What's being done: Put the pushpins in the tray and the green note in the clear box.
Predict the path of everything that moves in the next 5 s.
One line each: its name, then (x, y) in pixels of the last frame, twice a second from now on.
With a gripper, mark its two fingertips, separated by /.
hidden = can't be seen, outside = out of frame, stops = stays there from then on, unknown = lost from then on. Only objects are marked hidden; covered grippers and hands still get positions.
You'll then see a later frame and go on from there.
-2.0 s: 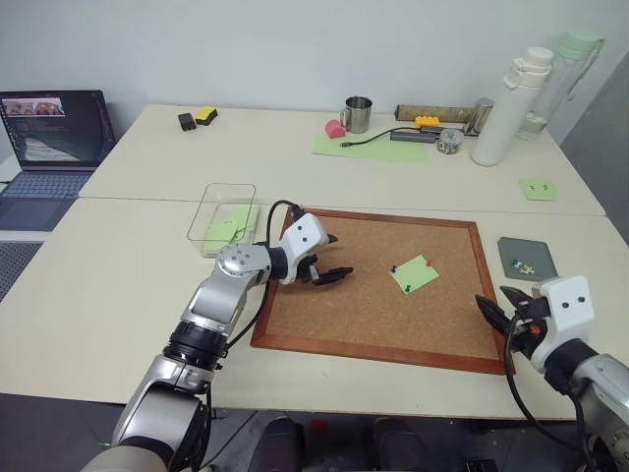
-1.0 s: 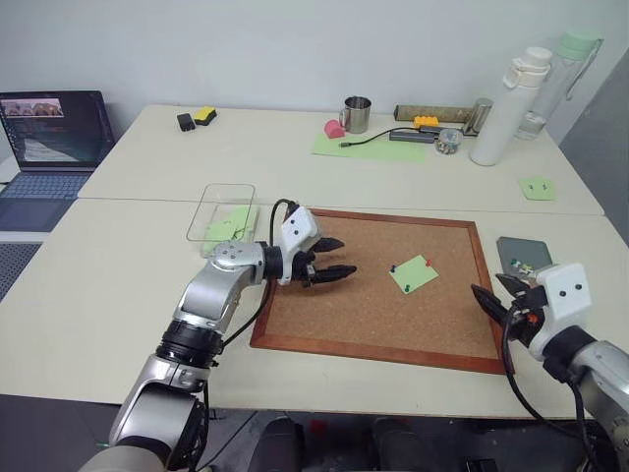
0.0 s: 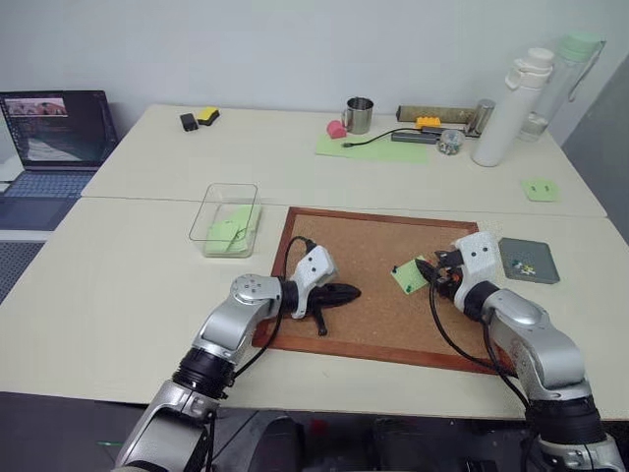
red pushpin: (430, 264) (430, 264) hidden hidden hidden hidden (502, 249) hidden (502, 249) stops
right gripper: (415, 259)/(435, 252) (416, 261)/(429, 257) (425, 252)/(429, 249) (450, 247)/(453, 245) (492, 245)/(495, 243) (524, 240)/(527, 238) (515, 239)/(530, 238) (427, 268)/(440, 260) (391, 288)/(403, 277) (390, 286)/(398, 278) (420, 272)/(423, 270)

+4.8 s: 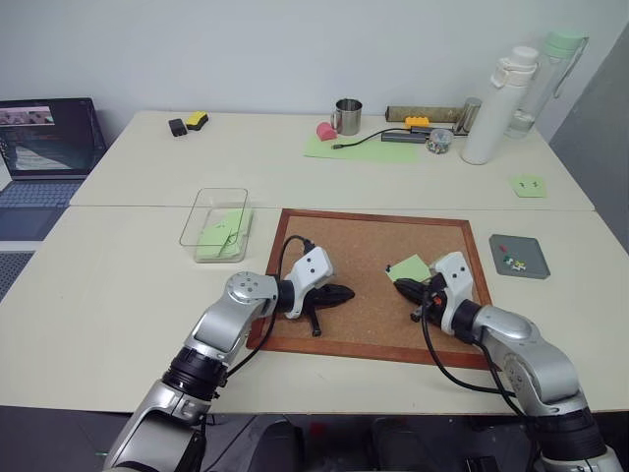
green paper note: (409, 273) (408, 274) (408, 274) (408, 274) (408, 274) (408, 274) (407, 273) (411, 265) (418, 256) (419, 248) (407, 245)
left gripper: (355, 294)/(354, 291) (353, 297)/(352, 293) (352, 299)/(351, 295) (352, 301)/(351, 297) (352, 301)/(351, 297) (352, 301)/(351, 297) (351, 301)/(350, 297) (360, 291)/(356, 286) (374, 275)/(366, 267) (390, 265)/(371, 255) (407, 263)/(391, 256)
right gripper: (394, 283)/(397, 280) (459, 256)/(462, 254) (512, 236)/(516, 234) (509, 240)/(525, 238) (433, 257)/(446, 251) (387, 269)/(399, 260) (377, 267)/(384, 261) (382, 254)/(385, 251) (391, 240)/(394, 237) (390, 231)/(393, 228) (377, 227)/(380, 224)

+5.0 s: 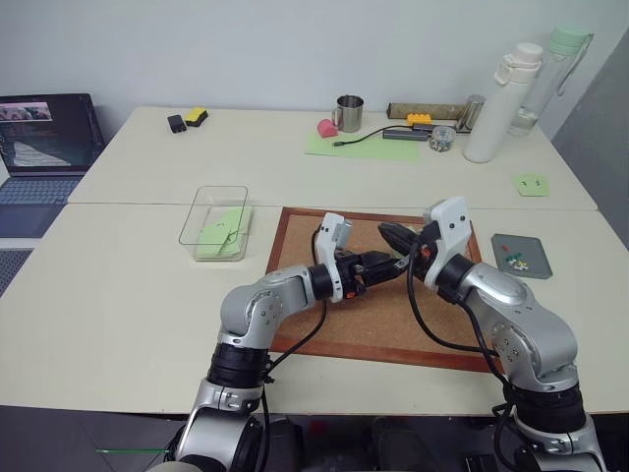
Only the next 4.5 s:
green paper note: (407, 245) (399, 244) (400, 244) (402, 249) (419, 264) (432, 275) (362, 235) (292, 194) (248, 200) (238, 215)
left gripper: (407, 263)/(391, 256) (404, 257)/(390, 251) (402, 250)/(394, 246) (401, 248)/(397, 246) (416, 265)/(413, 262) (429, 278)/(427, 275) (362, 239)/(360, 236) (295, 199)/(292, 197) (255, 195)/(239, 193) (251, 196)/(213, 194)
right gripper: (377, 227)/(380, 224) (369, 228)/(371, 225) (370, 228)/(373, 225) (386, 229)/(389, 226) (465, 238)/(468, 236) (522, 244)/(529, 243) (471, 243)/(483, 233) (421, 243)/(438, 224) (390, 242)/(409, 221) (392, 246)/(410, 226)

